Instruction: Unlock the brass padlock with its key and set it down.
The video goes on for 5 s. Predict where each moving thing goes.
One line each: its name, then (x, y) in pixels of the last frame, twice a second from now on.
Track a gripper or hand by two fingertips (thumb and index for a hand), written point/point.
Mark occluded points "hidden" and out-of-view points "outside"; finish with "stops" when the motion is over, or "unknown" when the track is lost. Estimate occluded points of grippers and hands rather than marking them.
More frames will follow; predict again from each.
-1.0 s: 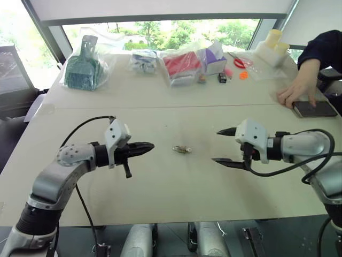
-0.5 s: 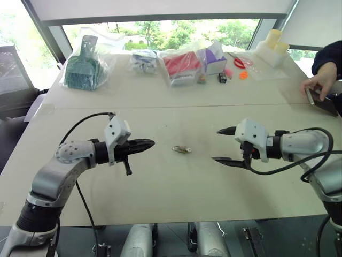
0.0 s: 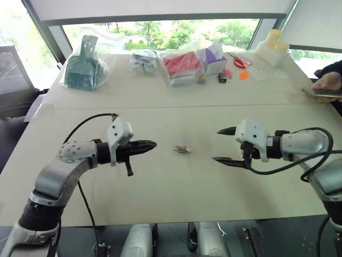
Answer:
brass padlock with key: (182, 149) (182, 149) (182, 149) (182, 152) (174, 153) (166, 136) (165, 134) (164, 132) (164, 132) (164, 133) (166, 129)
left gripper: (157, 143)/(157, 145) (169, 141)/(173, 160) (183, 141)/(183, 163) (185, 147)/(184, 160) (177, 149)/(177, 157) (168, 132)/(169, 141) (167, 131)/(168, 139) (166, 128)/(168, 137) (166, 128)/(168, 137) (166, 129)/(167, 138) (167, 125)/(168, 134)
right gripper: (217, 133)/(212, 158) (217, 135)/(212, 161) (224, 140)/(215, 165) (227, 142)/(217, 167) (216, 135)/(208, 162) (185, 116)/(181, 142) (175, 123)/(173, 135) (171, 129)/(171, 131) (171, 124)/(172, 135) (171, 118)/(174, 138) (164, 117)/(167, 135)
human hand: (313, 90)/(307, 96) (319, 86)/(317, 100) (317, 83)/(317, 101) (320, 82)/(321, 100) (316, 80)/(316, 99) (320, 82)/(320, 101) stops

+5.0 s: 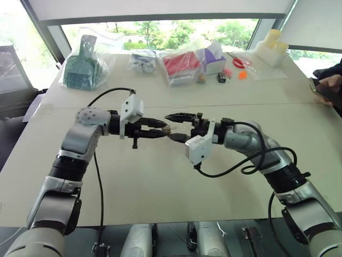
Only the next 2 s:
left gripper: (167, 125)/(168, 134) (166, 124)/(167, 133) (159, 118)/(161, 136) (160, 124)/(161, 132) (162, 130)/(162, 132)
right gripper: (164, 117)/(167, 135) (164, 126)/(166, 132) stops

